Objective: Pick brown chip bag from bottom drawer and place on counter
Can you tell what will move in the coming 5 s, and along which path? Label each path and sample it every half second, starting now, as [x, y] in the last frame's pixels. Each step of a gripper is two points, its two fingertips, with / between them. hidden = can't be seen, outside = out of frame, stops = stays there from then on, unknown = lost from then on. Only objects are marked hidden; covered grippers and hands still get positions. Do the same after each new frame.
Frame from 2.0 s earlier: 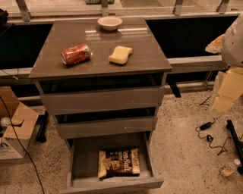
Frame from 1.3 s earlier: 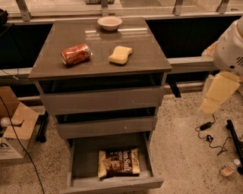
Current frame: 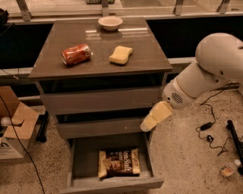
robot gripper: [144, 130]/[142, 126] [142, 132]/[139, 129] [129, 135]/[127, 131] [121, 142]/[121, 138] [119, 145]/[133, 142] [119, 146]/[145, 145] [118, 144]/[147, 146] [117, 146]/[146, 149] [117, 147]/[144, 152] [114, 148]/[140, 155] [112, 152]/[138, 159]

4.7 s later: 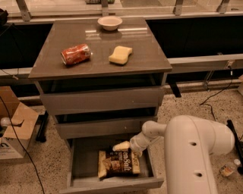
brown chip bag: [119, 163] [119, 163] [119, 163] [118, 163] [115, 163] [109, 161] [102, 160] [98, 158] [96, 155] [97, 155] [97, 157]
robot gripper: [114, 149]/[139, 156] [112, 153]/[137, 160] [113, 157]/[137, 164] [115, 160]/[137, 168] [118, 164]/[133, 169] [117, 166]/[127, 169] [116, 167]/[121, 170] [114, 166]/[116, 168] [112, 160]/[114, 162] [107, 156]/[115, 161] [98, 154]/[121, 163]

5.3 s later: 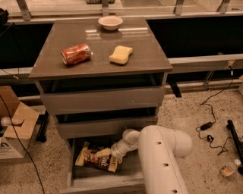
brown chip bag: [97, 157] [97, 157] [96, 157] [95, 158] [94, 157] [94, 156] [101, 153] [114, 157] [127, 160] [135, 152] [140, 142]
robot gripper: [96, 155]/[119, 163] [95, 157]/[119, 164] [94, 158]/[118, 164] [98, 162]/[113, 166] [103, 164]/[107, 167] [105, 160]/[108, 163] [111, 155]/[113, 156] [120, 155]/[122, 155] [130, 156]/[132, 154] [138, 150]/[141, 146] [144, 141]/[147, 136]

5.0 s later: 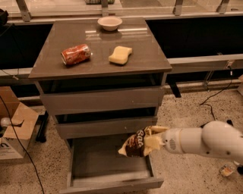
brown chip bag: [140, 142] [150, 120] [156, 105] [155, 98] [149, 78] [143, 67] [139, 46] [136, 32] [130, 27] [124, 29] [117, 32]
robot gripper: [144, 141]/[147, 136] [155, 119]/[162, 112] [164, 99]/[174, 92] [162, 91]/[172, 84] [158, 69]/[168, 61] [152, 43]/[161, 36] [148, 20]/[157, 12] [143, 5]/[151, 3] [134, 0]/[142, 0] [125, 1]/[131, 0] [118, 4]/[123, 2]

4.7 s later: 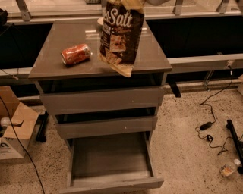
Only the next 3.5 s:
brown chip bag: [121, 30] [115, 33] [108, 35] [103, 37] [99, 40] [95, 46] [91, 47] [90, 47]
red soda can: [76, 54] [74, 54] [72, 53] [70, 53] [69, 52] [68, 52] [66, 52] [66, 51]
robot gripper: [122, 2]/[128, 0] [116, 6]/[120, 3] [109, 10]/[113, 5] [105, 12]/[108, 7] [104, 17]/[106, 12] [102, 25]/[104, 20] [99, 28]/[101, 23] [98, 29]/[99, 23]

